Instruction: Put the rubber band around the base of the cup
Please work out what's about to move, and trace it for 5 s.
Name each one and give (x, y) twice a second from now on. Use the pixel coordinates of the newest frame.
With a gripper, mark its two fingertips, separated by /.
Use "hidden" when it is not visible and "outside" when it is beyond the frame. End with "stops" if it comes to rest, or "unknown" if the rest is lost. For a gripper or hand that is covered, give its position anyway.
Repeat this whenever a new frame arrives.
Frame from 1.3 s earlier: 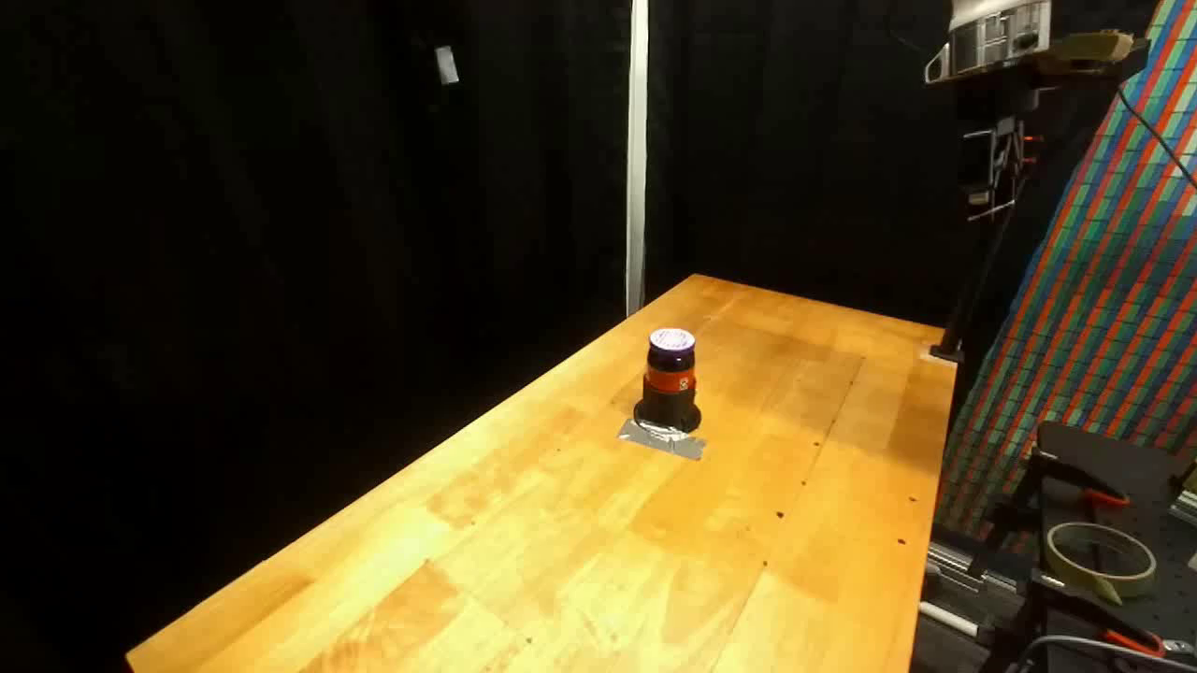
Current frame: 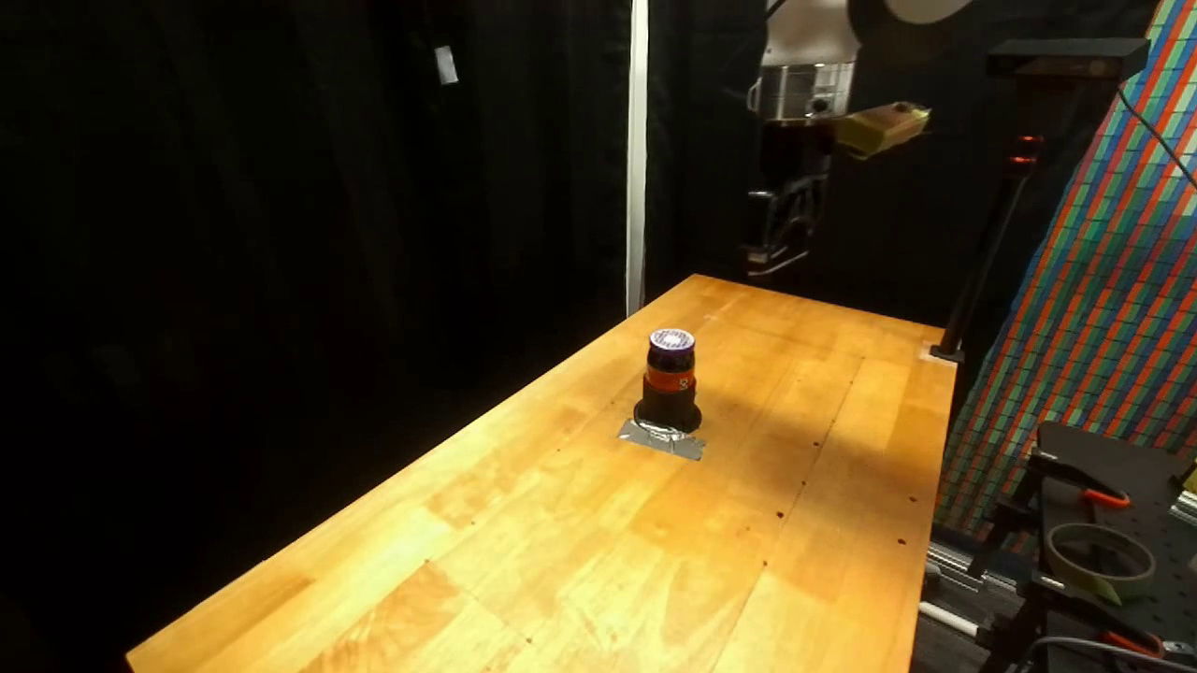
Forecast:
rubber band: (778, 265) (735, 291) (693, 318) (660, 339) (668, 343) (675, 348) (684, 353) (685, 356) (679, 356) stops
gripper: (797, 255)/(765, 277) (709, 290)/(669, 308) (679, 318)/(639, 334) (678, 328)/(640, 346) (690, 338)/(654, 358) (701, 340)/(667, 359) (721, 352)/(687, 369) (717, 364)/(700, 372) (704, 370)/(702, 370) (683, 352)/(681, 352) (683, 327)/(681, 328)

